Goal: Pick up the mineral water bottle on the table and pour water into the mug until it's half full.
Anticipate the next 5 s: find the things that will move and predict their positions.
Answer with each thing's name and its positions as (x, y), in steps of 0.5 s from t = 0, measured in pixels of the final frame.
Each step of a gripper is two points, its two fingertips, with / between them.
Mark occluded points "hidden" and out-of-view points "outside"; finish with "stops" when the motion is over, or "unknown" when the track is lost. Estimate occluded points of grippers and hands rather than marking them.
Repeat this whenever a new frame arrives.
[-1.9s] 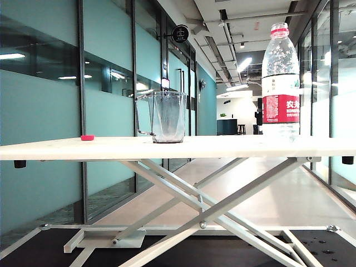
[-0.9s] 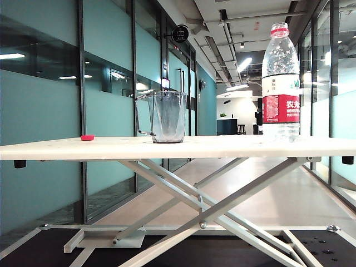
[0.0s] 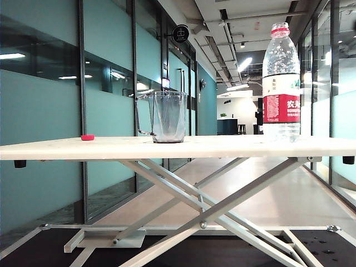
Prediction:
clear water bottle with red label: (281, 86) (281, 86) (280, 86) (278, 86) (263, 86) (244, 78) (233, 70) (237, 74) (238, 76) (238, 72) (239, 69)
robot's right gripper: outside (289, 50)/(324, 55) (261, 96)/(290, 100) (259, 98)/(276, 100) (256, 99)/(261, 99) (230, 91)/(235, 89) (234, 81)/(236, 76) (241, 83)/(242, 77) (243, 85)/(243, 78) (245, 81)/(244, 74) (245, 77)/(244, 70)

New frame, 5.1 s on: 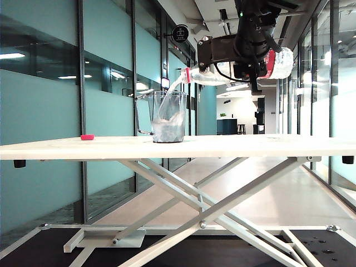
clear water bottle with red label: (239, 69) (237, 73) (235, 81) (235, 85) (234, 86) (231, 87) stops
robot's right gripper: (245, 77)/(244, 70) (239, 89)/(240, 82) (226, 97)/(233, 95) (224, 89)/(231, 90) (215, 97)/(230, 100) (209, 92)/(233, 98) (228, 83)/(249, 93) (261, 47)/(267, 51) (330, 31)/(331, 32) outside outside

